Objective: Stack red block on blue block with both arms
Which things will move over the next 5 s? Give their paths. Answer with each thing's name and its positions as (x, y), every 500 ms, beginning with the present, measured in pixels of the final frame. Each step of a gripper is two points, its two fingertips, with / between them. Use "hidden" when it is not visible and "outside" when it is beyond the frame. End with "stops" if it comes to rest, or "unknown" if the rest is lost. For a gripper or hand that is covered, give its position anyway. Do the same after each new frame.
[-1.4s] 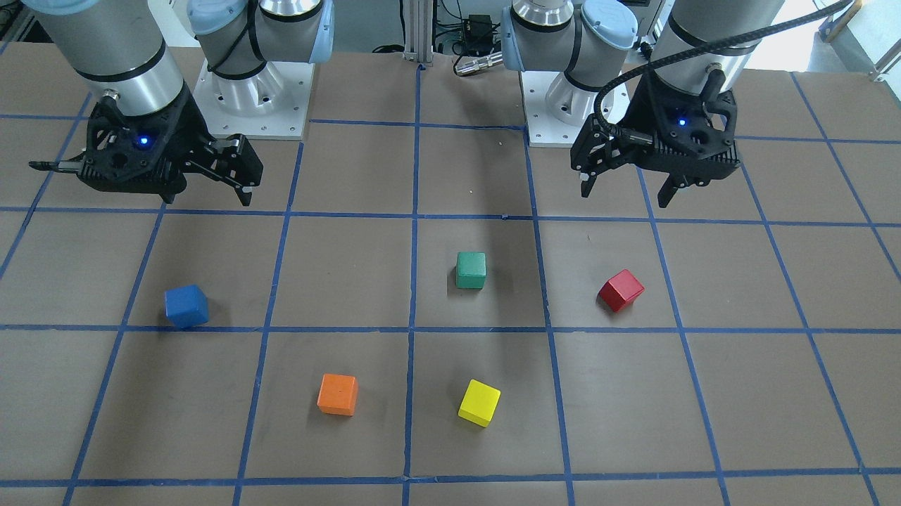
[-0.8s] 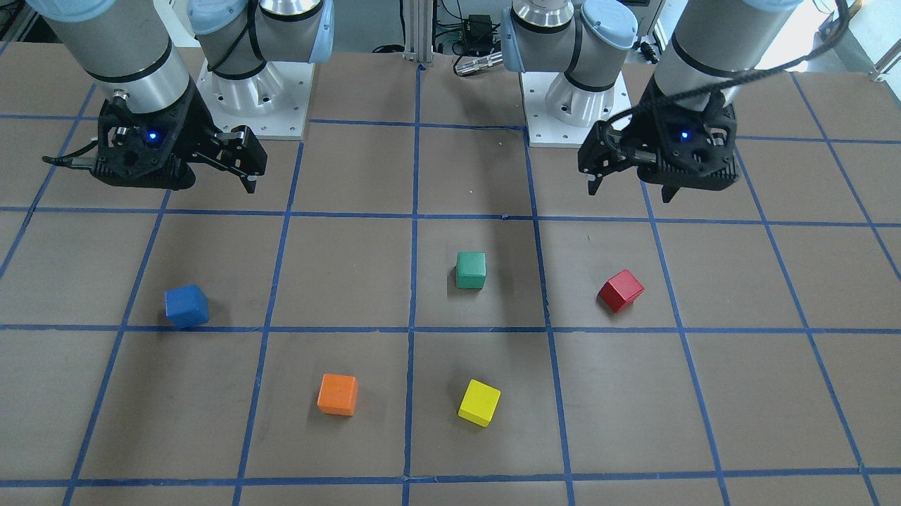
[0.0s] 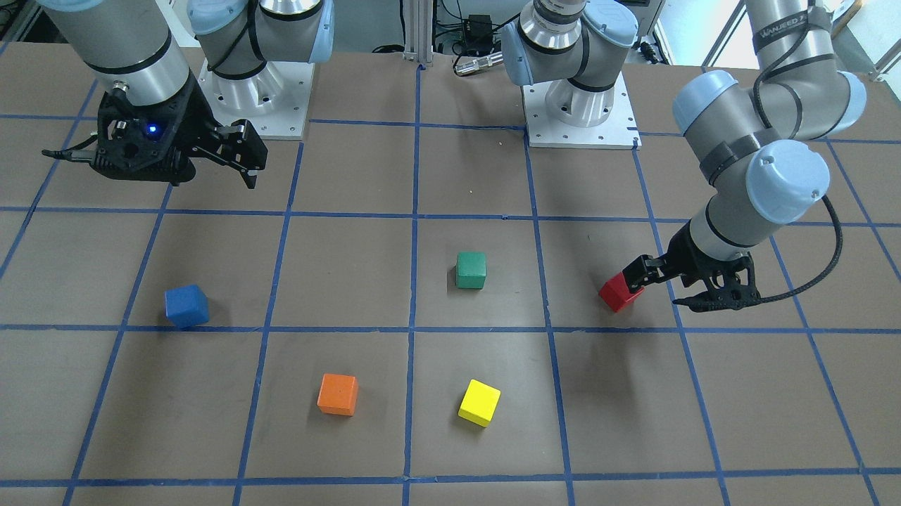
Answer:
red block: (621, 291) (621, 292) (621, 293) (621, 294) (548, 305) (474, 316) (418, 327) (414, 336) stops
robot's left gripper: (681, 281)/(631, 286) (664, 285)/(621, 297) (646, 283)/(609, 294) (632, 291)/(607, 296) (554, 294)/(523, 291) (462, 304)/(431, 299) (437, 327)/(407, 322) (451, 332)/(400, 320) (523, 307)/(462, 292) (621, 217)/(553, 204) (647, 203)/(578, 197)
robot's right gripper: (251, 184)/(183, 182) (251, 186)/(182, 184) (253, 187)/(186, 185) (255, 187)/(188, 185) (255, 187)/(188, 185) (258, 190)/(193, 188) (257, 196)/(190, 194) (248, 192)/(180, 189) (253, 200)/(185, 197) (317, 243)/(250, 251) (389, 278)/(329, 293)

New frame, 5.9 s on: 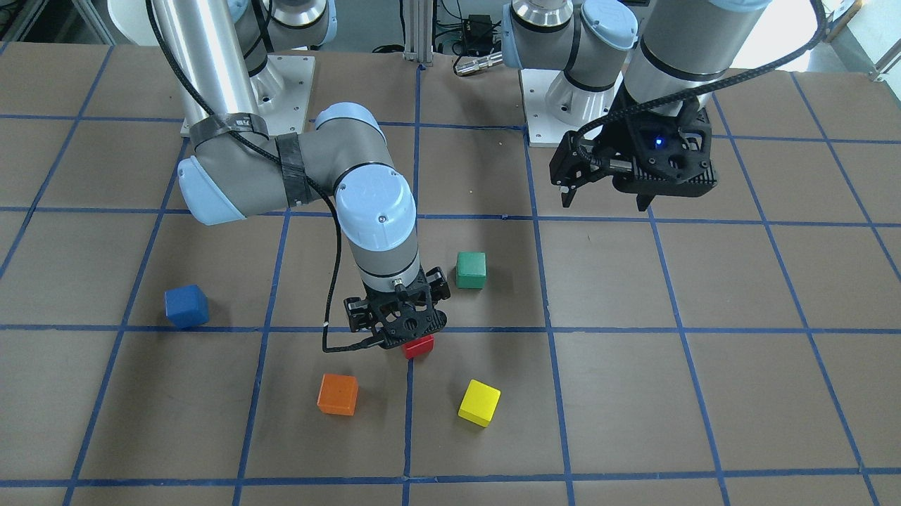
red block: (414, 336) (414, 336) (414, 336) (414, 336) (402, 330) (337, 307) (225, 279) (196, 284) (168, 289) stops
robot's right gripper: (428, 309)/(376, 328) (432, 315)/(382, 333) (434, 317)/(385, 335) (435, 318)/(390, 335) (426, 322)/(397, 333) (353, 296)/(318, 303) (238, 261)/(201, 267) (191, 263)/(156, 273) (176, 273)/(142, 284) (180, 282)/(148, 293) (184, 282)/(151, 292)

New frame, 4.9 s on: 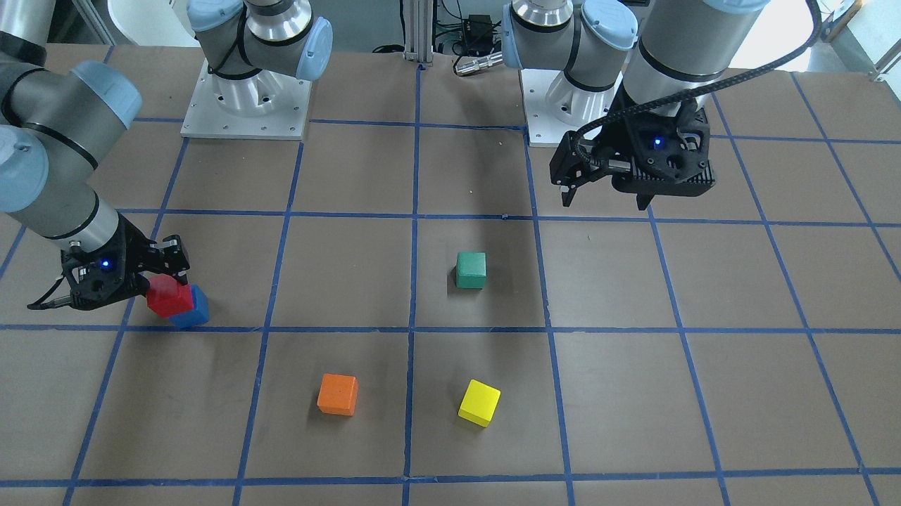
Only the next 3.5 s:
robot's right gripper: (183, 282)/(151, 292) (185, 281)/(153, 292) (187, 280)/(155, 291) (192, 274)/(137, 292) (182, 258)/(123, 270) (193, 223)/(128, 225) (262, 213)/(196, 214) (272, 203)/(205, 198)

